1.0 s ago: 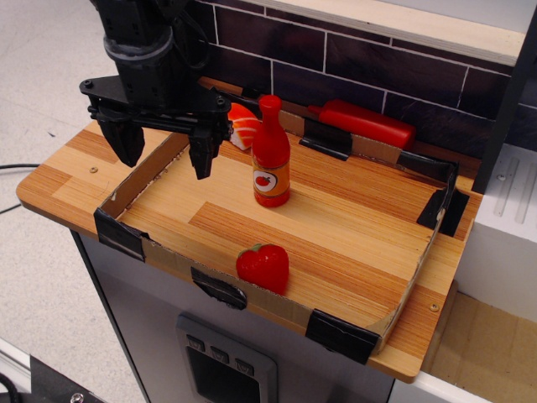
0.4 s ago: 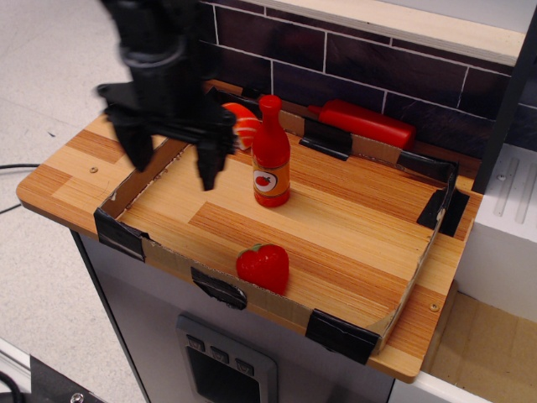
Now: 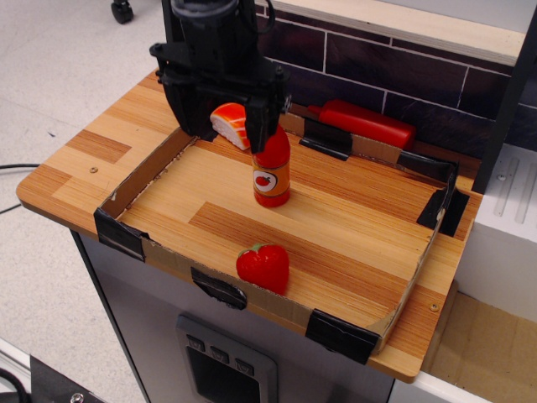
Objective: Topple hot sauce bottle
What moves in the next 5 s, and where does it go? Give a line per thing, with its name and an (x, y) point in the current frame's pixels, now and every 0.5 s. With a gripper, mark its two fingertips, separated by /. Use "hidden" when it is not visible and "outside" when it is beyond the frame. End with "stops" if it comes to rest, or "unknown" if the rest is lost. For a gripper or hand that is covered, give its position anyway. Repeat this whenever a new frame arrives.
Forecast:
red hot sauce bottle with orange label: (271, 157) (271, 157) (271, 157) (272, 157) (248, 152) (226, 161) (225, 179) (244, 196) (260, 211) (262, 217) (262, 217)
black robot gripper: (193, 135)/(258, 151) (233, 131)/(299, 150) (237, 124)/(295, 138) (251, 122)/(286, 129) (239, 111)/(267, 122) (225, 119)/(250, 135) (243, 137)/(266, 155) (277, 158)/(296, 177) (289, 175)/(315, 198) (265, 160)/(314, 195) (265, 155)/(316, 191)

